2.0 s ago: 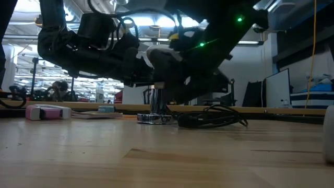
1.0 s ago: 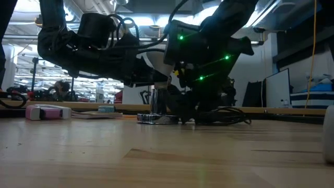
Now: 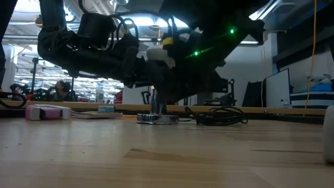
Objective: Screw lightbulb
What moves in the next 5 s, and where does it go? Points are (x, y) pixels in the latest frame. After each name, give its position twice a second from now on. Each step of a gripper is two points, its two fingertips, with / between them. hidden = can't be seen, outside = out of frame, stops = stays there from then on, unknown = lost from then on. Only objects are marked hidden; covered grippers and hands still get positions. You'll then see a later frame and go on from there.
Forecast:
bundled black power cord: (217, 116) (217, 116) (218, 116) (219, 116) (201, 115) (192, 115) (190, 114) (192, 114) (191, 114) (189, 114) (188, 114)
robot's right gripper: (159, 102)/(173, 100) (162, 114)/(174, 108) (164, 120)/(176, 113) (173, 122)/(184, 114) (179, 119)/(190, 111) (180, 114)/(191, 107) (157, 107)/(172, 105) (158, 119)/(173, 116) (168, 122)/(183, 119) (180, 124)/(195, 121) (206, 117)/(220, 111)

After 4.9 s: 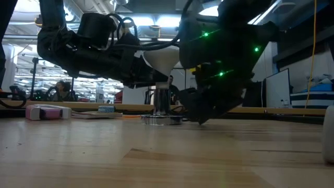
bundled black power cord: (188, 114) (188, 114) (188, 114) (188, 114) (188, 114) (188, 114) (188, 114) (163, 114) (131, 114) (111, 113) (107, 113)
robot's right gripper: (201, 122)/(215, 116) (225, 71)/(235, 66) (235, 20)/(244, 19) (202, 86)/(215, 95) (164, 108)/(176, 113) (159, 111)/(170, 107) (164, 115)/(174, 110) (172, 119)/(182, 113) (175, 120)/(187, 114) (177, 114)/(189, 108) (174, 91)/(186, 88)

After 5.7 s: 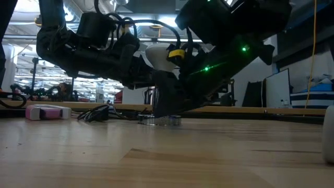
white light bulb: (163, 62) (162, 63) (162, 63) (162, 63) (163, 63) (163, 63) (163, 63) (163, 64) (165, 64) (171, 63) (176, 63)
chrome lamp base with socket: (160, 110) (162, 110) (162, 110) (161, 110) (161, 110) (161, 110) (161, 110) (160, 110) (161, 110) (167, 110) (173, 110)
robot's left gripper: (164, 85)/(165, 82) (164, 85)/(165, 82) (164, 85)/(165, 82) (164, 85)/(165, 82) (164, 85)/(165, 82) (164, 84)/(165, 82) (164, 84)/(165, 82) (164, 84)/(165, 82) (164, 84)/(166, 81) (171, 79)/(173, 76) (179, 83)/(182, 81)
robot's right gripper: (156, 115)/(169, 113) (165, 119)/(177, 115) (167, 120)/(180, 117) (184, 124)/(198, 121) (185, 109)/(196, 104) (166, 109)/(176, 103) (164, 115)/(174, 109) (172, 117)/(183, 112) (178, 112)/(190, 107) (173, 100)/(186, 97) (177, 111)/(188, 106)

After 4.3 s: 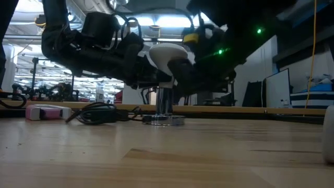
white light bulb: (168, 63) (176, 63) stops
chrome lamp base with socket: (164, 110) (172, 110) (174, 110) stops
bundled black power cord: (99, 114) (104, 114) (106, 114) (116, 115) (130, 116) (151, 118) (151, 118) (152, 118) stops
robot's left gripper: (169, 81)/(170, 78) (177, 82)/(179, 80) (179, 84)/(181, 82) (178, 87)/(181, 85) (178, 87)/(180, 85) (178, 87)/(180, 85) (178, 87)/(180, 85) (178, 87)/(180, 85) (178, 87)/(180, 85) (178, 87)/(181, 84) (179, 84)/(181, 81)
robot's right gripper: (175, 97)/(188, 94) (175, 109)/(186, 105) (179, 122)/(190, 115) (186, 126)/(197, 119) (196, 123)/(208, 116) (191, 106)/(203, 101) (173, 116)/(188, 117) (187, 130)/(201, 129) (199, 129)/(213, 126) (196, 104)/(210, 104) (174, 103)/(189, 106)

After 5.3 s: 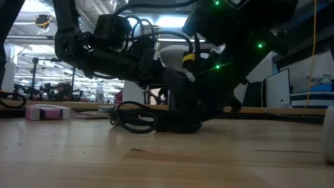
bundled black power cord: (155, 119) (170, 120) (194, 120) (199, 120) (213, 120) (222, 119) (219, 118) (214, 117) stops
robot's right gripper: (174, 127)/(189, 128) (191, 131)/(206, 129) (203, 124)/(217, 119) (203, 120)/(215, 114) (195, 92)/(208, 89) (177, 105)/(191, 105) (189, 121)/(203, 118) (196, 118)/(209, 113) (192, 87)/(206, 85) (181, 109)/(195, 109) (184, 118)/(199, 116)

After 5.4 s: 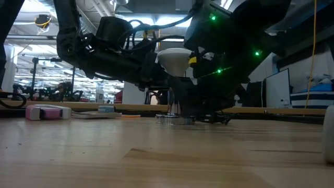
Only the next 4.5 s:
robot's right gripper: (188, 118)/(203, 116) (199, 116)/(214, 113) (197, 92)/(211, 91) (185, 94)/(199, 95) (178, 118)/(193, 117) (191, 120)/(207, 119) (193, 110)/(208, 109) (171, 99)/(186, 101) (172, 108)/(186, 108) (174, 115)/(187, 115)

